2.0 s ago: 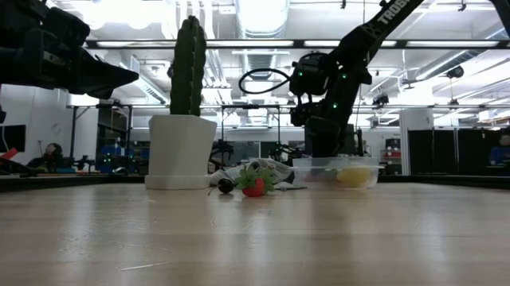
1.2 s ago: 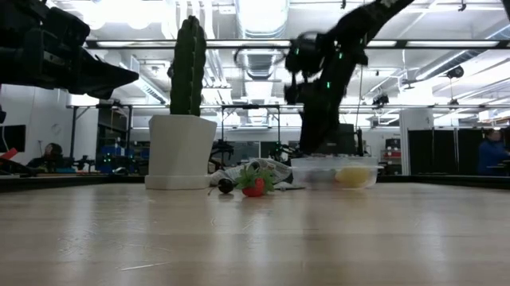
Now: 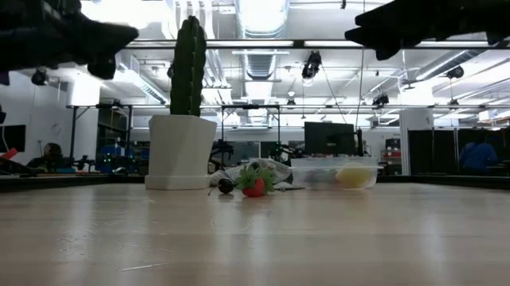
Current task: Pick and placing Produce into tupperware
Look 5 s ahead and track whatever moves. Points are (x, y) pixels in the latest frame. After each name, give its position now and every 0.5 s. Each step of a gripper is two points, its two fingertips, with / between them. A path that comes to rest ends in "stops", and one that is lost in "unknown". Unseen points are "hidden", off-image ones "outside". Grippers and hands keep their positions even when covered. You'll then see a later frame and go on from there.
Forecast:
robot's left gripper: (141, 38)/(141, 38) (182, 57)/(178, 50) (211, 110)/(211, 103) (224, 154)/(228, 153) (226, 178)/(231, 180) (228, 173)/(232, 173) (220, 183)/(224, 182) (217, 185)/(222, 184) (219, 184)/(223, 183) (221, 189)/(225, 188) (223, 188)/(225, 187)
robot's right gripper: (353, 24)/(344, 36) (346, 50)/(342, 56) (346, 49)/(342, 55) (346, 50)/(342, 56) (347, 54)/(343, 60) stops

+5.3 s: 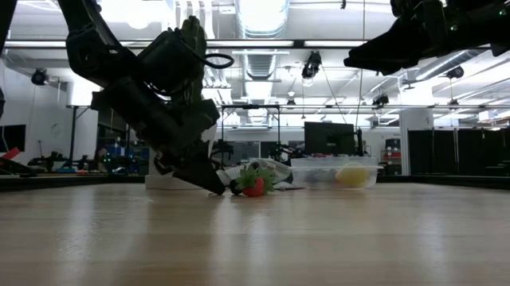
dark cherry: (237, 187) (238, 147) (240, 108) (254, 104) (261, 100) stops
robot's left gripper: (224, 189)/(224, 189) (217, 156)/(217, 156) (225, 106)/(225, 106) (241, 101)/(241, 101) (244, 99)/(244, 99) (243, 99)/(243, 99) (245, 96)/(245, 96) (246, 96)/(246, 96) (246, 97)/(246, 97) (246, 96)/(246, 96) (247, 93)/(247, 93)
robot's right gripper: (348, 58)/(344, 64) (347, 58)/(344, 65) (349, 69)/(347, 78) (322, 72)/(320, 82) (264, 92)/(266, 100) (257, 98)/(261, 105) (254, 102)/(258, 108) (255, 103)/(258, 108) stops

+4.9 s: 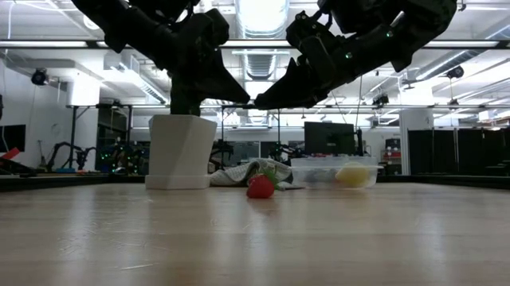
dark cherry: (264, 101) (266, 102) (283, 106) (322, 102) (345, 126) (349, 160) (350, 170) (349, 172) hidden hidden hidden
robot's left gripper: (247, 94)/(247, 94) (247, 90)/(247, 81) (234, 59)/(232, 44) (217, 39)/(213, 22) (218, 46)/(215, 30) (218, 46)/(215, 31) (217, 48)/(215, 32) (216, 50)/(214, 34) stops
robot's right gripper: (257, 106)/(258, 108) (257, 106)/(258, 108) (273, 109)/(275, 109) (323, 104)/(325, 104) (342, 128)/(344, 128) (343, 164)/(345, 163) (345, 173)/(347, 171) (341, 171)/(344, 169) (336, 163)/(340, 161) (316, 78)/(316, 84) (318, 69)/(313, 79)

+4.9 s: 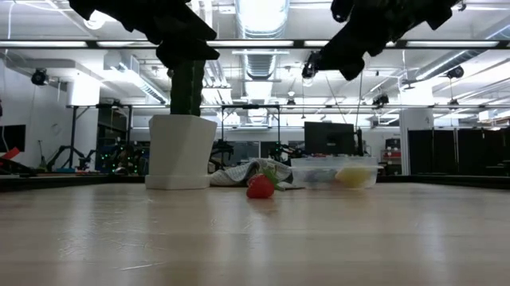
red strawberry: (261, 186) (261, 186) (261, 186) (261, 186) (261, 186) (260, 186) (260, 185) (259, 165) (262, 84) (277, 28) (291, 66)
robot's right gripper: (320, 58)/(315, 68) (293, 126)/(291, 133) (280, 153)/(278, 159) (278, 163)/(277, 166) (275, 175)/(274, 177) (274, 175)/(274, 177) (274, 175)/(274, 175) (271, 160)/(271, 160) (276, 73)/(276, 73) (291, 26)/(291, 26) (301, 69)/(301, 69)

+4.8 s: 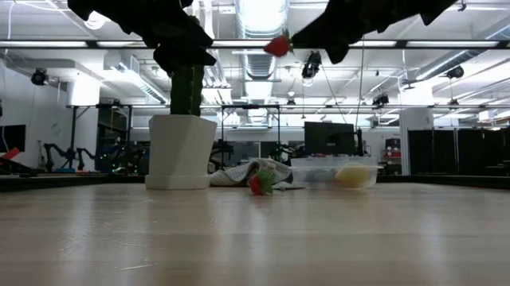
red strawberry: (279, 46) (309, 96) (321, 104) (333, 125) (340, 142) (344, 159) (341, 168) (338, 171) stops
robot's right gripper: (292, 43)/(292, 43) (319, 89)/(319, 89) (329, 96)/(329, 96) (338, 118)/(338, 118) (344, 128)/(345, 128) (348, 151)/(348, 151) (339, 158)/(339, 158) (338, 161)/(338, 161) (338, 160)/(338, 160) (337, 161)/(338, 160) (314, 128)/(318, 130)

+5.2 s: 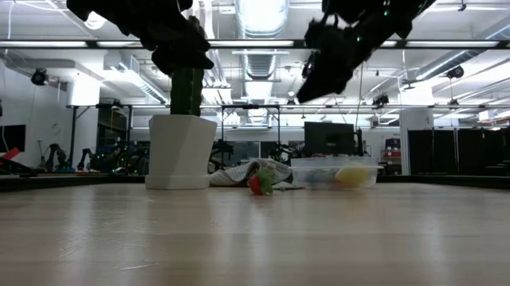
red strawberry: (338, 174) (338, 174) (338, 174) (338, 174) (338, 174) (335, 170) (329, 164) (329, 175) (328, 179) stops
clear plastic tupperware: (334, 172) (334, 172) (334, 172) (334, 172) (334, 172) (335, 169) (339, 162) (339, 169) stops
robot's right gripper: (298, 100)/(300, 104) (280, 105)/(278, 109) (266, 153)/(266, 154) (257, 159)/(258, 159) (263, 169)/(265, 170) (258, 175)/(261, 175) (251, 194)/(254, 193) (254, 181)/(256, 181) stops

